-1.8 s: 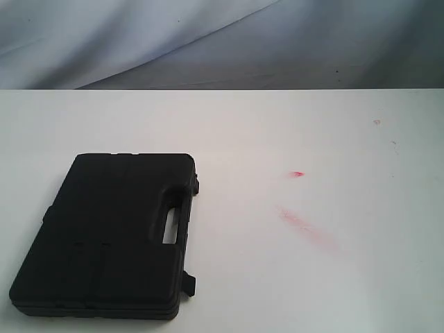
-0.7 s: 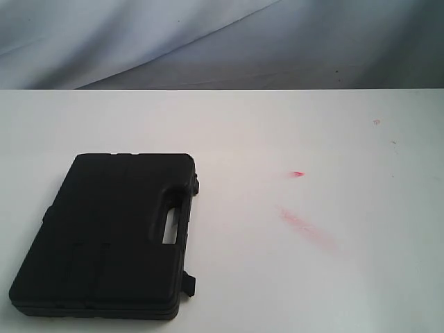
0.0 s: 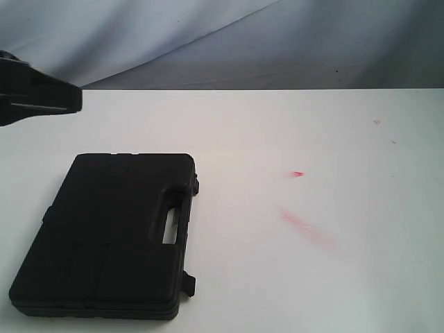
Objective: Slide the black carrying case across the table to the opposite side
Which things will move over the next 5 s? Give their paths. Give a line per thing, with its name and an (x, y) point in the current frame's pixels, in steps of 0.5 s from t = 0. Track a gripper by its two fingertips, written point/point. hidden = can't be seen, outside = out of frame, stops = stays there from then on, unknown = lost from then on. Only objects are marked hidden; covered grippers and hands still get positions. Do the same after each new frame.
black carrying case: (110, 234) (110, 234) (110, 234) (110, 234) (110, 234) (110, 234) (110, 234) (110, 234) (116, 234) (126, 234) (137, 233)
robot's left gripper: (71, 91)/(71, 91) (142, 128)/(142, 128) (231, 132)/(231, 132) (203, 146)/(203, 146) (178, 133)/(178, 133) (183, 171)/(197, 171) (184, 191)/(205, 192) (181, 197)/(202, 198) (177, 221)/(194, 222) (185, 220)/(196, 220) (209, 219)/(219, 218)

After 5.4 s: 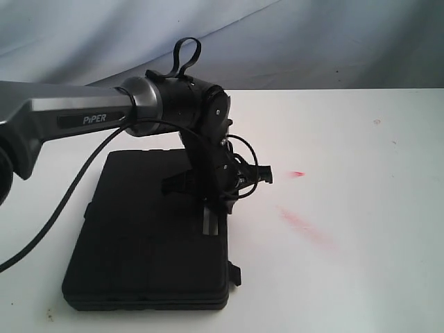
black carrying case: (154, 230) (182, 220) (200, 216) stops
robot's left gripper: (223, 215)/(233, 213) (247, 207)/(257, 205) (264, 204)/(274, 203) (270, 204)/(280, 202) (268, 206)/(287, 202) (266, 207)/(295, 202) (253, 178)/(282, 177) (267, 142)/(272, 142) (293, 131)/(293, 131) (252, 161)/(252, 161) (163, 155)/(163, 155)

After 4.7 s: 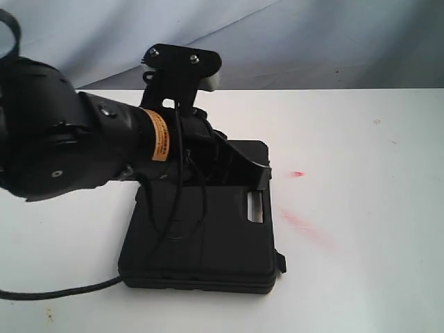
robot's left gripper: (235, 163)/(235, 163) (111, 158)/(111, 158) outside outside outside outside stops

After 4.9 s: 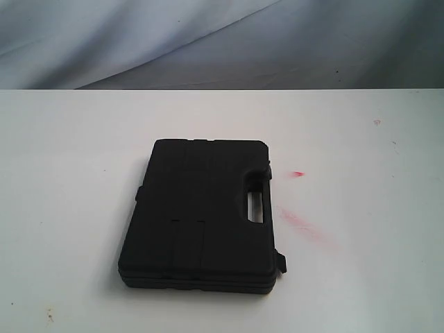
robot's right gripper: outside outside (406, 185)/(406, 185) (330, 167)/(330, 167) (277, 151)/(277, 151) (267, 172)/(267, 172) (260, 174)/(260, 174) (251, 172)/(275, 173) (254, 174)/(279, 175) (252, 201)/(276, 202) (252, 204)/(270, 204)

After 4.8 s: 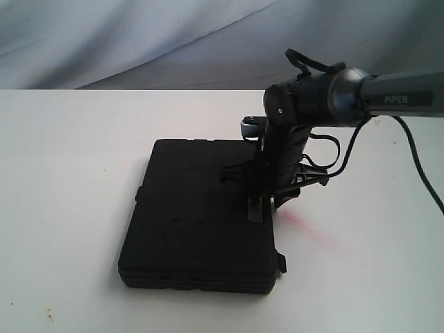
black carrying case: (202, 216) (204, 217) (206, 219) (221, 218) (240, 214) (261, 210) (277, 207) (293, 204) (309, 201) (321, 200) (332, 198)
robot's right gripper: (250, 202)/(273, 203) (256, 204)/(266, 204) (256, 204)/(266, 204) (267, 200)/(277, 200) (283, 201)/(292, 201) (305, 197)/(315, 198) (320, 196)/(330, 196) (335, 194)/(344, 195) (351, 192)/(360, 192) (361, 191)/(370, 191) (371, 190)/(381, 191)

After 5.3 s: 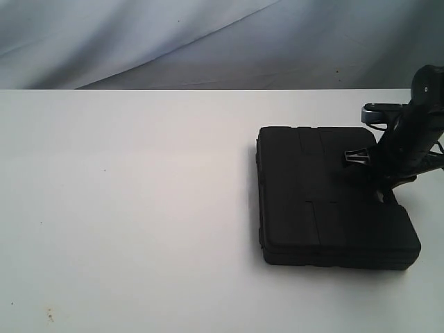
robot's right gripper: (370, 190)/(380, 191) (370, 190)/(380, 191) (365, 194)/(387, 195) (370, 179)/(394, 180) (385, 154)/(410, 155) (411, 125)/(431, 126) (442, 115)/(442, 115) outside outside outside outside

